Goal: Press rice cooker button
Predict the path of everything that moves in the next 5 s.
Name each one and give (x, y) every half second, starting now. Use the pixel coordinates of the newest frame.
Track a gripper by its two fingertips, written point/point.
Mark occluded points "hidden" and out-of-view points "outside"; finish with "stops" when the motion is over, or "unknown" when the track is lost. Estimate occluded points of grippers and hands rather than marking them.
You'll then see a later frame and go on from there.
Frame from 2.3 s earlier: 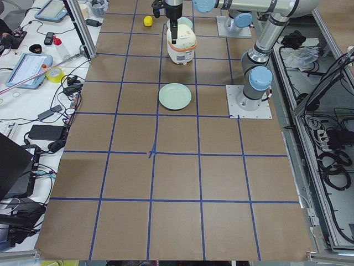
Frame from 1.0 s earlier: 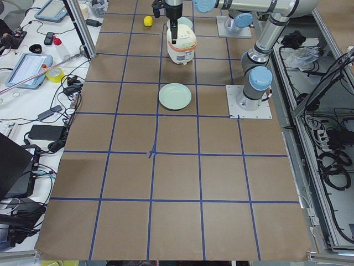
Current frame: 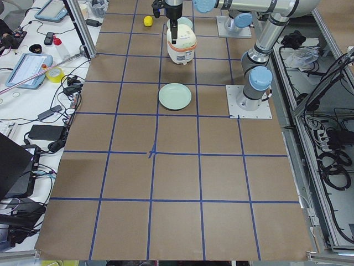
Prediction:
robot's right gripper: outside outside outside (172, 4)/(173, 3) (176, 10)/(176, 10) (178, 18)/(178, 18) (177, 22)/(177, 22) (178, 25)/(178, 25) stops

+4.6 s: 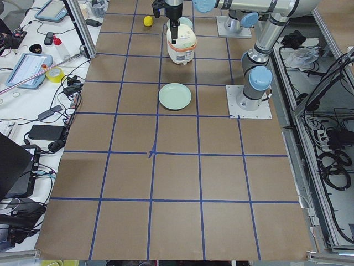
robot's right gripper: (178, 26)/(178, 26) (178, 27)/(178, 27) (178, 27)/(178, 27) (178, 28)/(178, 28) (178, 28)/(178, 28) (178, 28)/(178, 28) (176, 23)/(176, 23) (172, 11)/(172, 11) (164, 4)/(167, 1) outside outside

